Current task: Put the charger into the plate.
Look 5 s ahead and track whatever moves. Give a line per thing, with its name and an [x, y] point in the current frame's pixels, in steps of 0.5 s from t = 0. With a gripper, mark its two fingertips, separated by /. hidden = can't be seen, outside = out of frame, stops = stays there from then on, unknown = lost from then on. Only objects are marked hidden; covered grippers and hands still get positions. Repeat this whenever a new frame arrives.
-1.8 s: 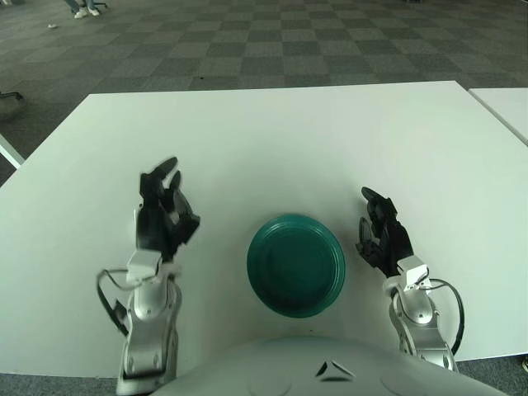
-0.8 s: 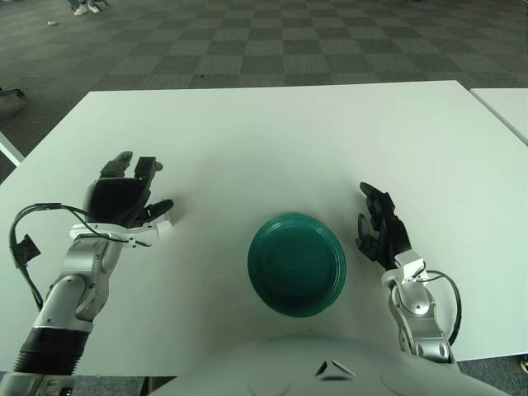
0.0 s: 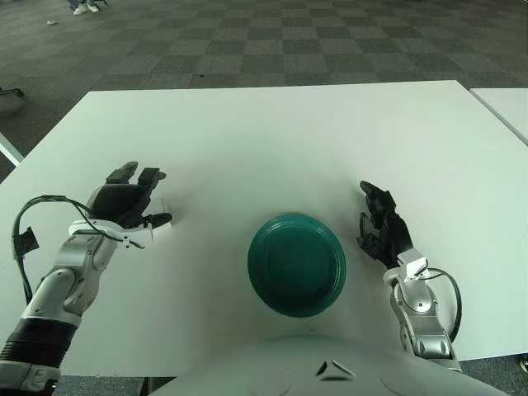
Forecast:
white charger: [151, 219] [151, 219] [151, 219] [150, 218] [148, 216] [146, 213] [146, 210] [145, 206] [155, 204] [170, 182] [206, 168]
left gripper: [171, 217]/[165, 176] [169, 225]/[165, 185] [167, 233]/[165, 194] [165, 235]/[162, 199] [161, 228]/[156, 196] [159, 223]/[151, 193] [160, 218]/[149, 190] [160, 214]/[147, 187] [167, 215]/[160, 185] [181, 200]/[179, 162] [213, 191]/[218, 146]
right gripper: [363, 213]/[361, 181] [364, 213]/[361, 182] [365, 213]/[361, 183] [366, 213]/[362, 184] [368, 212]/[363, 185] [371, 211]/[365, 185] [374, 209]/[368, 183] [377, 206]/[370, 181] stops

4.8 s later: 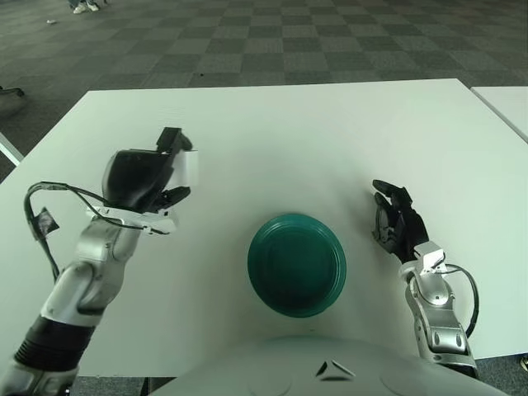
white charger: [179, 169] [248, 166] [288, 182] [293, 206] [298, 229] [301, 251] [296, 264] [292, 273] stops
left gripper: [189, 191]/[191, 148] [250, 191]/[260, 143] [283, 206]/[302, 162] [286, 229]/[308, 186] [289, 251]/[314, 211] [291, 272]/[318, 233] [284, 287]/[313, 247] [282, 295]/[309, 254] [285, 292]/[307, 252] [288, 290]/[305, 251] [290, 283]/[308, 237]
right gripper: [380, 206]/[373, 181] [379, 207]/[373, 182] [380, 213]/[375, 186] [376, 215]/[371, 188] [373, 218]/[368, 190] [369, 219]/[365, 191] stops

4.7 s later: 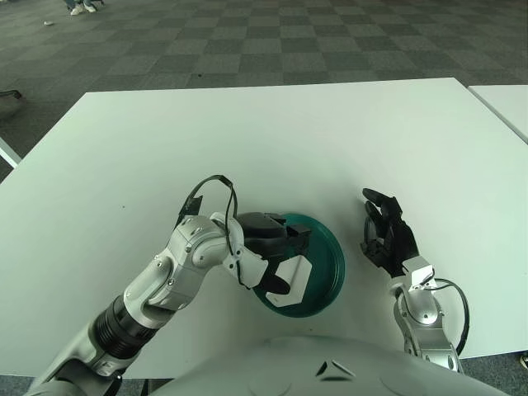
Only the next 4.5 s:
white charger: [289, 280] [293, 275] [297, 269] stops
left gripper: [289, 290]/[304, 250] [290, 279]/[311, 228] [292, 268]/[319, 206] [292, 240]/[299, 172] [252, 221]/[248, 173] [219, 227]/[218, 191] [211, 237]/[211, 199] [218, 238]/[214, 200] [216, 241]/[213, 204] [215, 243]/[212, 206]

